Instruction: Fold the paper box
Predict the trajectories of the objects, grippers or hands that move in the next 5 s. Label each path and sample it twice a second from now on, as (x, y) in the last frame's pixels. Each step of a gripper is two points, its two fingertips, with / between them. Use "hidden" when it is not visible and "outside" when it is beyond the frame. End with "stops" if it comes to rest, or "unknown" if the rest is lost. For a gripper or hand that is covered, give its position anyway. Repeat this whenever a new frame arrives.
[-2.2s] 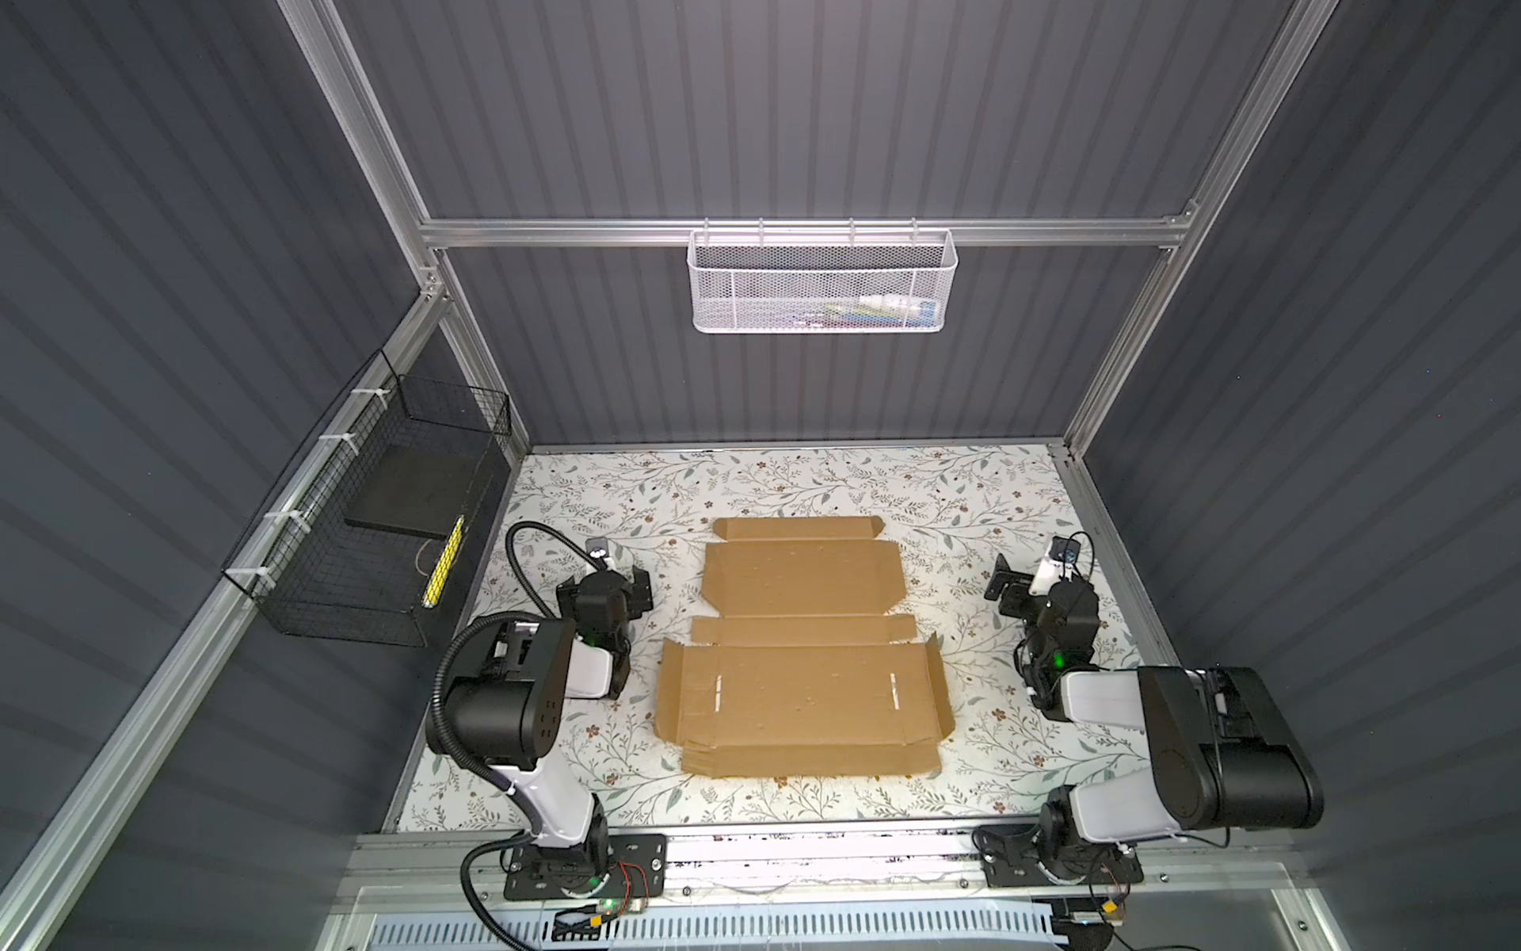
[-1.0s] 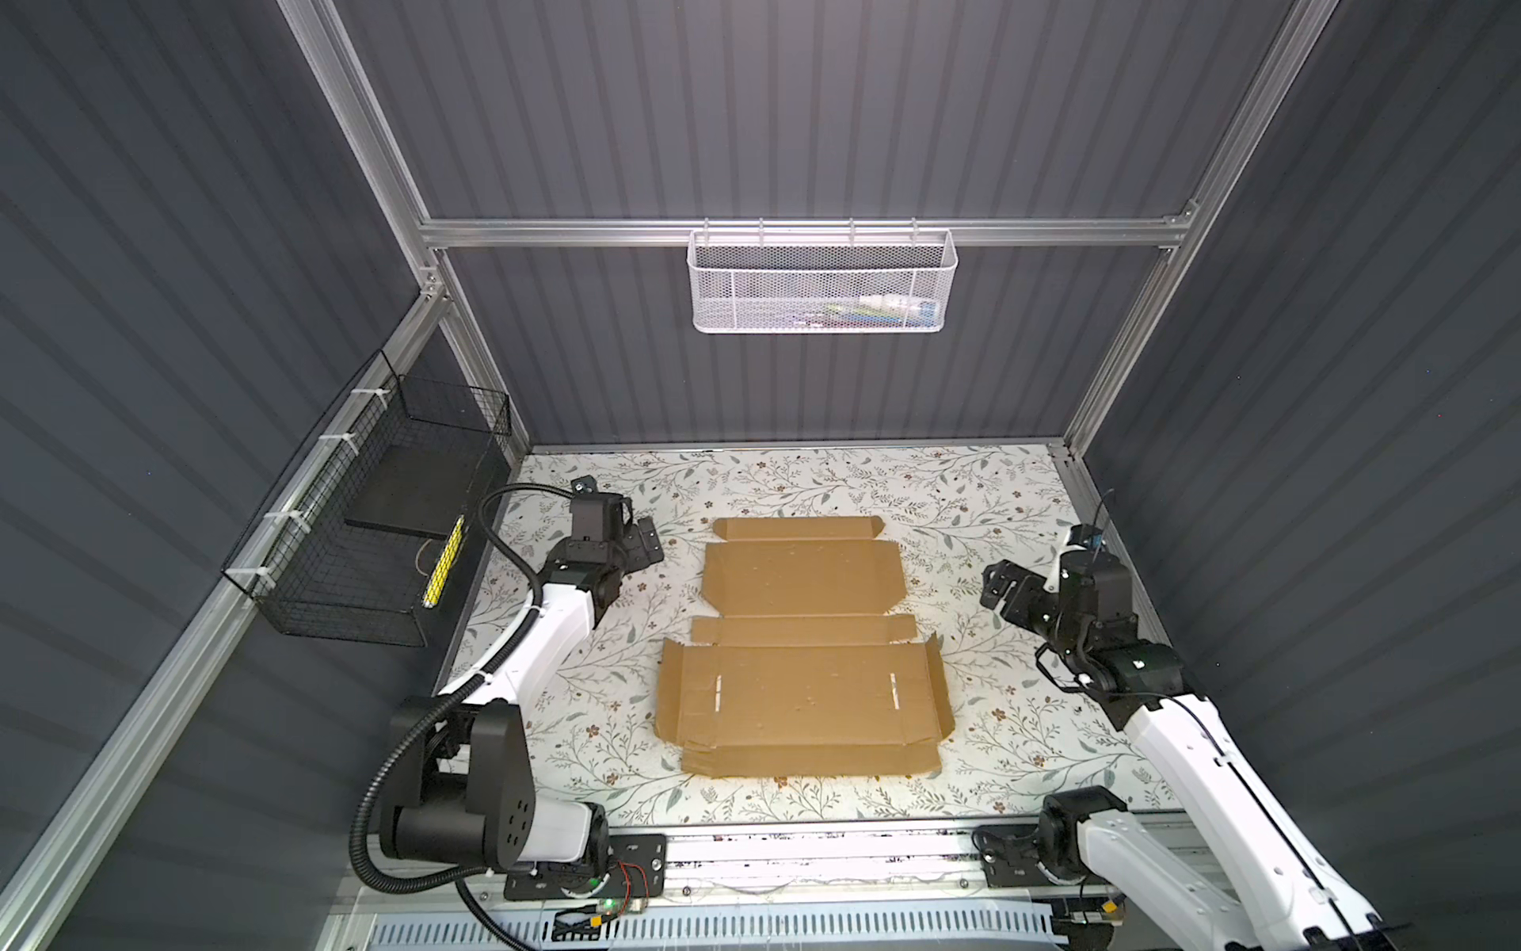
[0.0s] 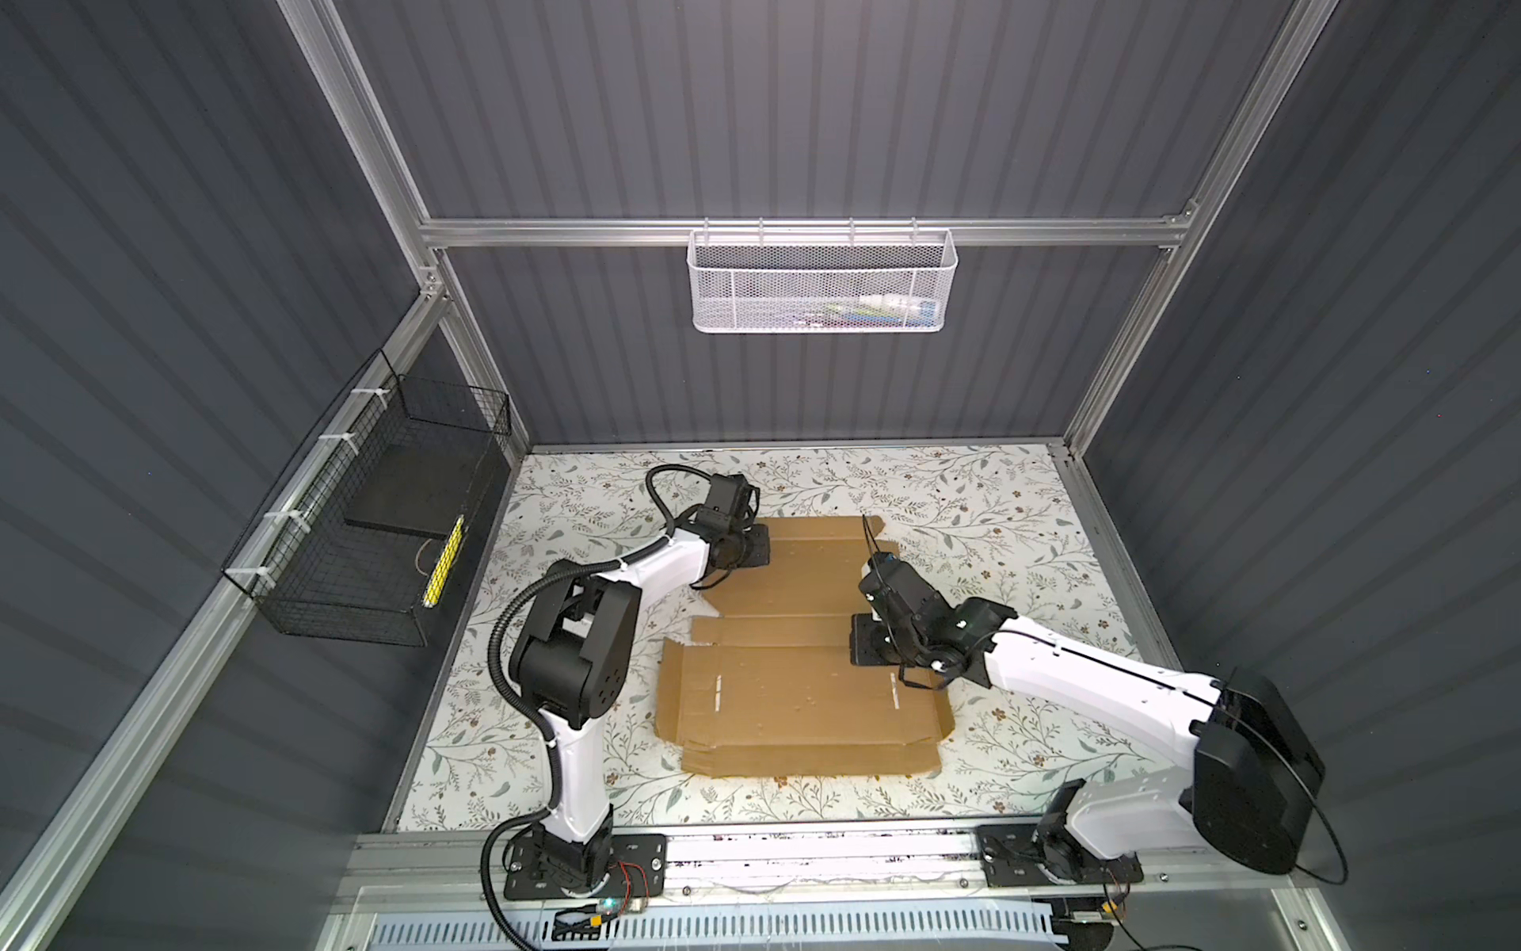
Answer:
flat brown cardboard box blank: (803, 649) (803, 649) (803, 649) (805, 648) (814, 644) (827, 639) (829, 638) (829, 637) (829, 637) (836, 627) (839, 623)
robot's left gripper: (754, 547)/(760, 547) (765, 555)/(765, 555) (760, 555)/(761, 555) (754, 556)/(755, 556) (741, 563)/(741, 563) (734, 581)/(734, 581) (738, 564)/(738, 564) (748, 564)/(749, 564) (747, 564)/(748, 564) (738, 577)/(739, 577) (741, 608)/(741, 608)
robot's right gripper: (852, 639)/(856, 639) (819, 659)/(822, 659) (818, 673)/(822, 673) (825, 671)/(830, 672) (838, 652)/(842, 653) (858, 631)/(864, 632) (866, 620)/(874, 620) (857, 658)/(864, 658) (858, 667)/(864, 667) (873, 648)/(878, 649) (885, 605)/(891, 605)

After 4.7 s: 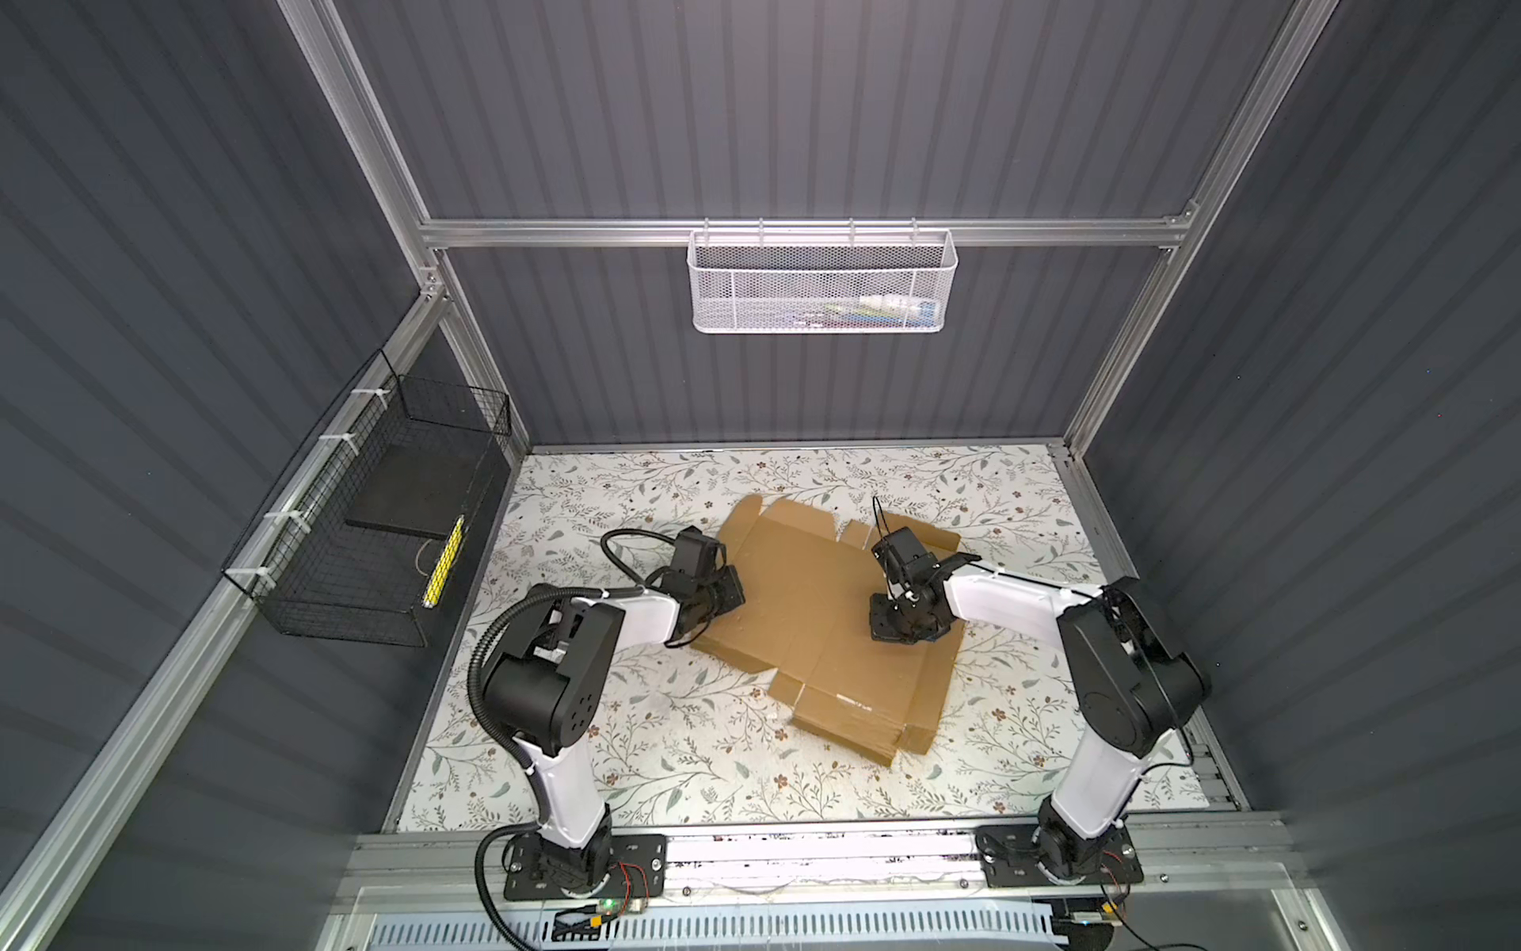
robot's left gripper: (736, 590)/(737, 590) (739, 597)/(739, 596) (753, 559)/(753, 559) (754, 568)/(754, 568) (747, 575)/(747, 575) (737, 596)/(737, 596) (730, 622)/(730, 622) (721, 577)/(722, 576) stops
robot's right gripper: (882, 633)/(886, 633) (888, 595)/(895, 595) (900, 660)/(907, 660) (892, 673)/(898, 674) (890, 664)/(896, 665) (889, 642)/(895, 643) (877, 609)/(883, 609) (889, 626)/(898, 626) (880, 646)/(888, 647) (871, 645)/(879, 646) (868, 637)/(875, 638)

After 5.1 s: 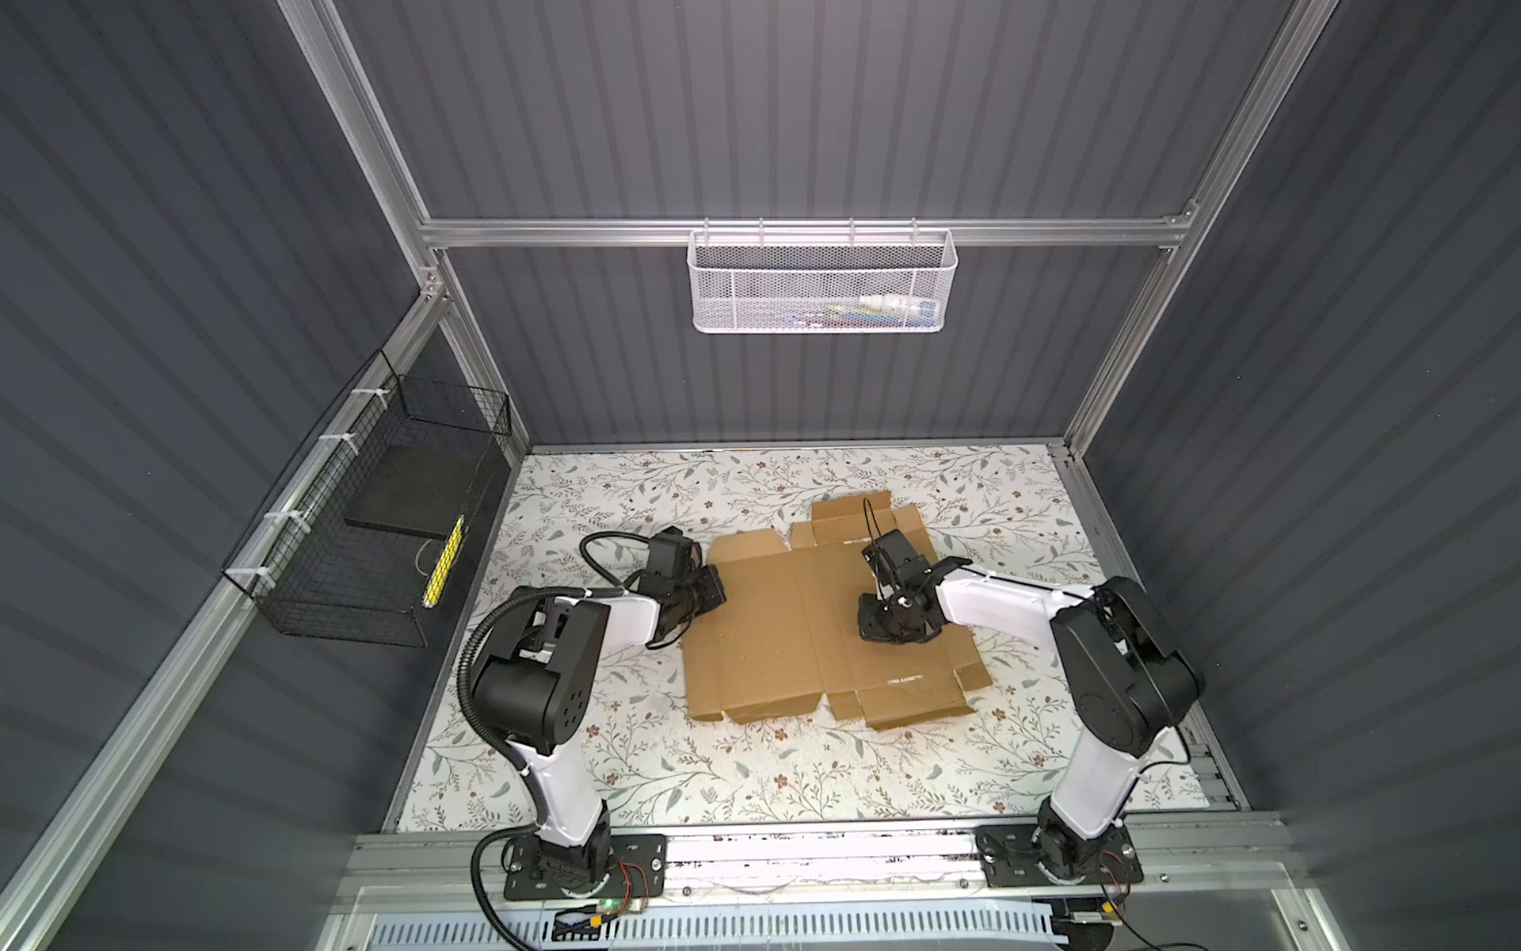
robot's left gripper: (720, 589)/(720, 589) (724, 608)/(724, 608) (718, 601)/(718, 601) (719, 582)/(719, 582) (718, 587)/(718, 587) (714, 611)/(714, 610) (722, 633)/(723, 633) (739, 592)/(739, 592) (738, 588)/(739, 588) (728, 596)/(729, 595) (721, 612)/(721, 612)
robot's right gripper: (866, 632)/(873, 632) (850, 603)/(857, 603) (867, 603)/(875, 603) (889, 642)/(898, 643) (887, 642)/(896, 643) (862, 602)/(869, 602) (866, 591)/(872, 592) (877, 644)/(884, 644) (880, 657)/(886, 658) (868, 630)/(874, 631) (859, 604)/(865, 604)

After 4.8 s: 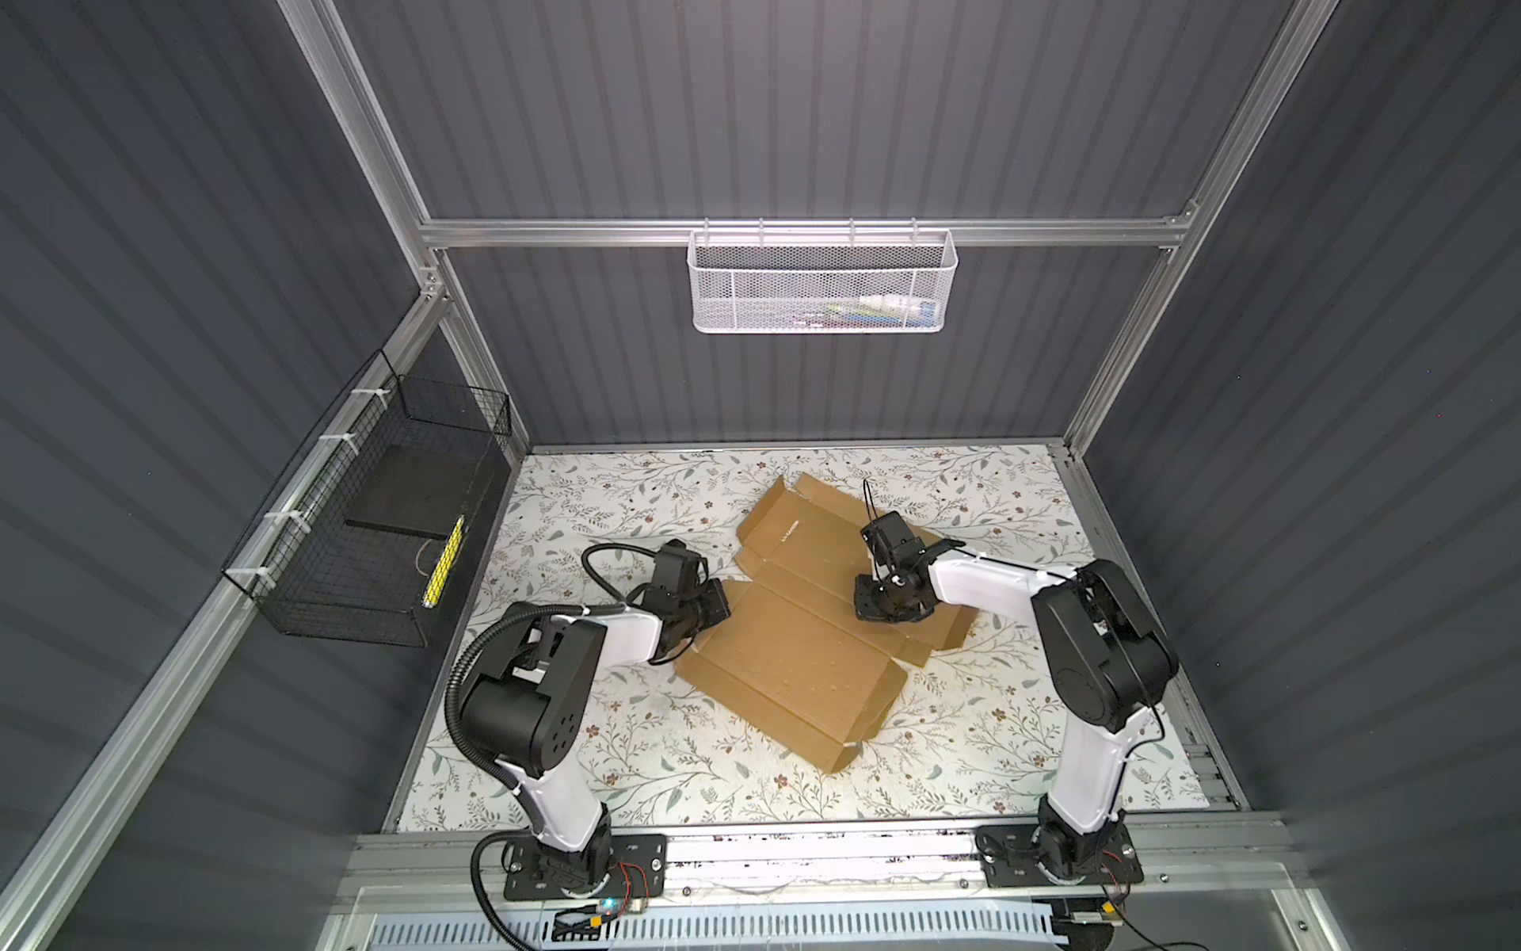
flat brown cardboard box blank: (827, 621) (822, 616) (822, 616) (817, 604) stops
robot's left gripper: (723, 603)/(723, 603) (720, 622)/(721, 622) (729, 592)/(729, 592) (729, 606)/(729, 606) (722, 628)/(722, 628) (707, 648)/(707, 648) (702, 587)/(703, 587) (681, 529)/(711, 522) (691, 533)/(711, 530) (698, 530)/(699, 530) (695, 536)/(696, 536)
robot's right gripper: (862, 612)/(867, 613) (863, 603)/(869, 603) (875, 625)/(882, 625) (891, 687)/(898, 688) (872, 658)/(879, 658) (874, 651)/(882, 652) (886, 628)/(898, 628) (863, 609)/(876, 609) (856, 610)/(869, 610) (844, 615)/(861, 617) (829, 603)/(853, 607)

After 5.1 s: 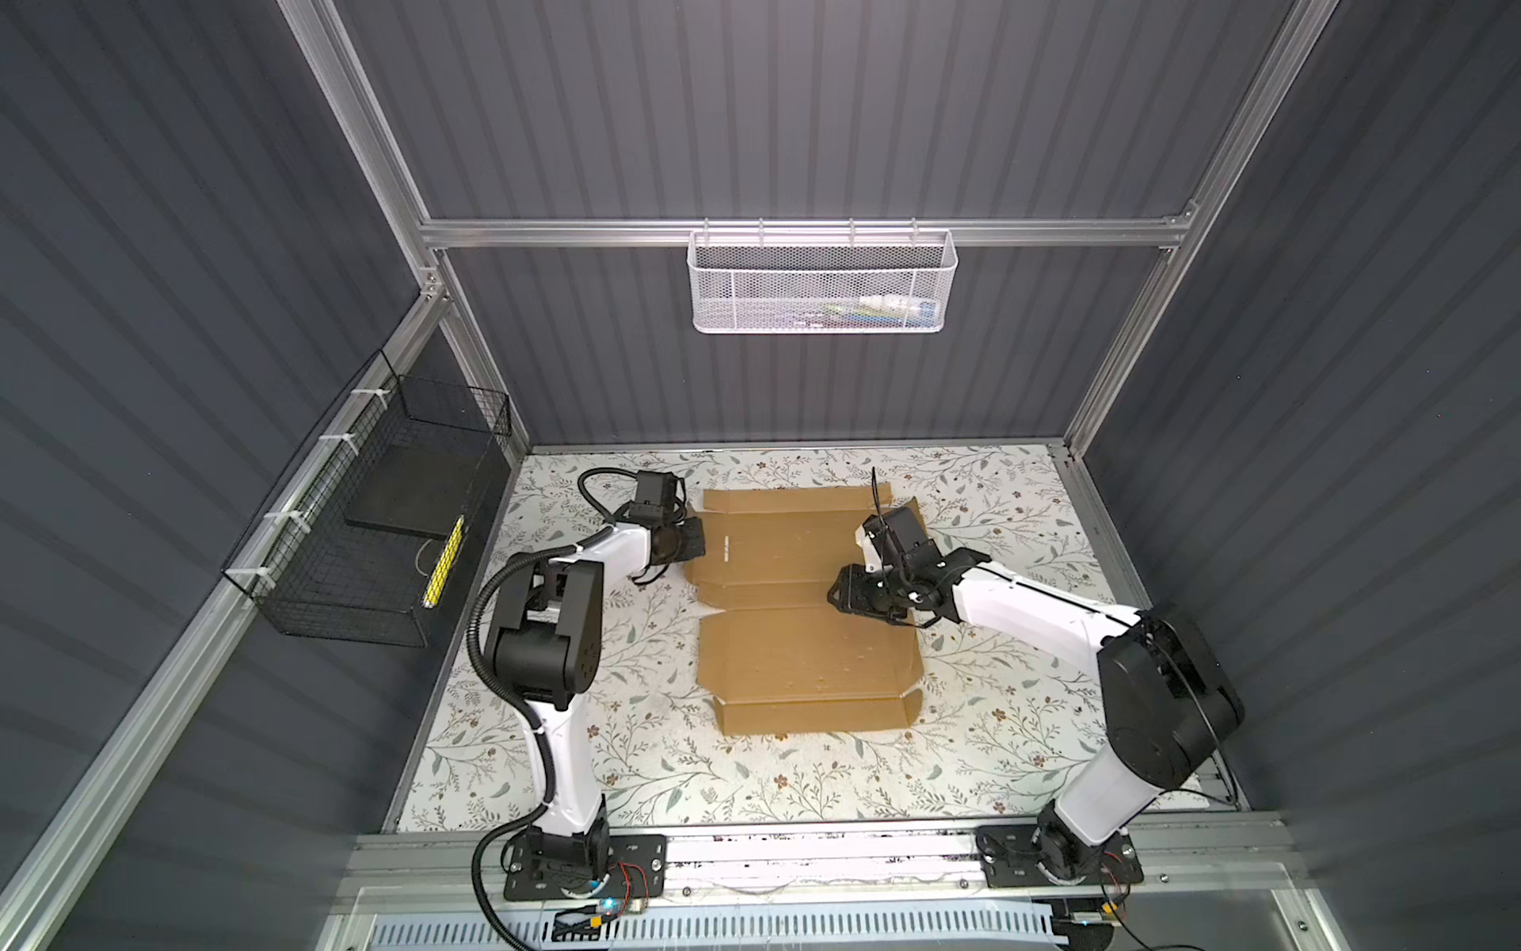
robot's right gripper: (828, 596)/(852, 602) (817, 569)/(844, 583) (804, 501)/(828, 526) (819, 476)/(843, 504) (816, 469)/(838, 500) (811, 461)/(830, 495) (814, 455)/(829, 490) (813, 466)/(827, 497) (818, 479)/(827, 500) (818, 477)/(824, 495) (812, 475)/(816, 492)

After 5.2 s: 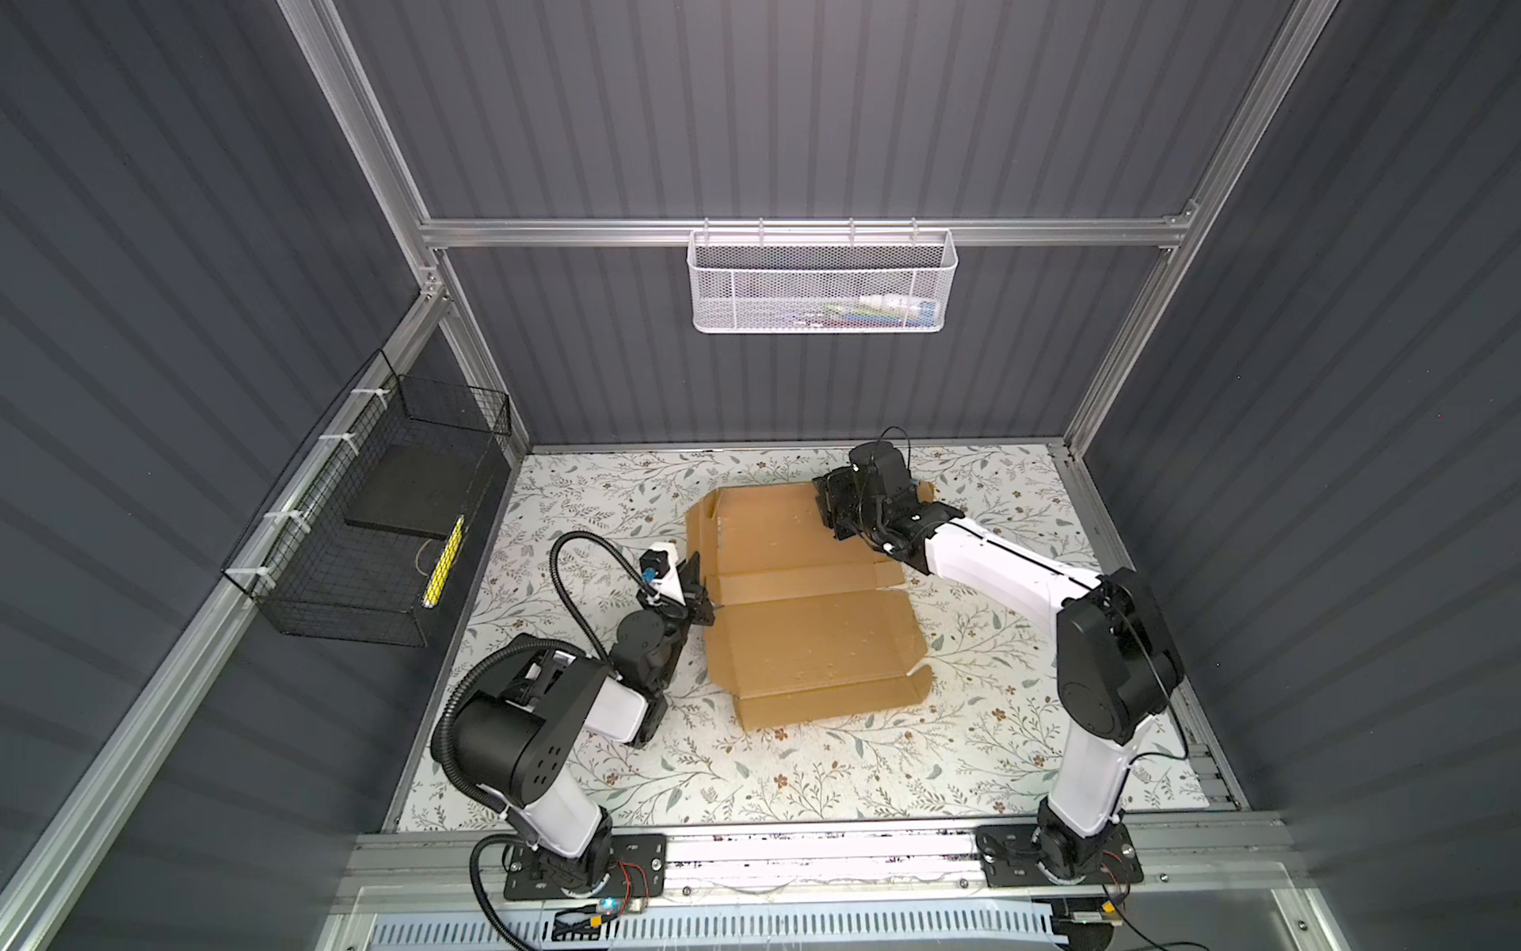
robot's left gripper: (697, 555)/(698, 555) (707, 552)/(707, 552) (706, 555)/(707, 555) (707, 558)/(708, 558) (701, 558)/(709, 559) (688, 552)/(707, 554) (667, 544)/(694, 544) (650, 565)/(675, 562) (656, 573)/(682, 570) (662, 584)/(686, 581) (672, 592)/(694, 590)
robot's right gripper: (813, 479)/(816, 496) (813, 479)/(814, 495) (810, 479)/(810, 489) (811, 481)/(811, 486) (811, 488)/(812, 490) (812, 496)/(812, 498) (803, 497)/(804, 499) (796, 499)/(796, 501) (787, 506)/(788, 508) (782, 504)/(783, 506) (774, 500)/(775, 502)

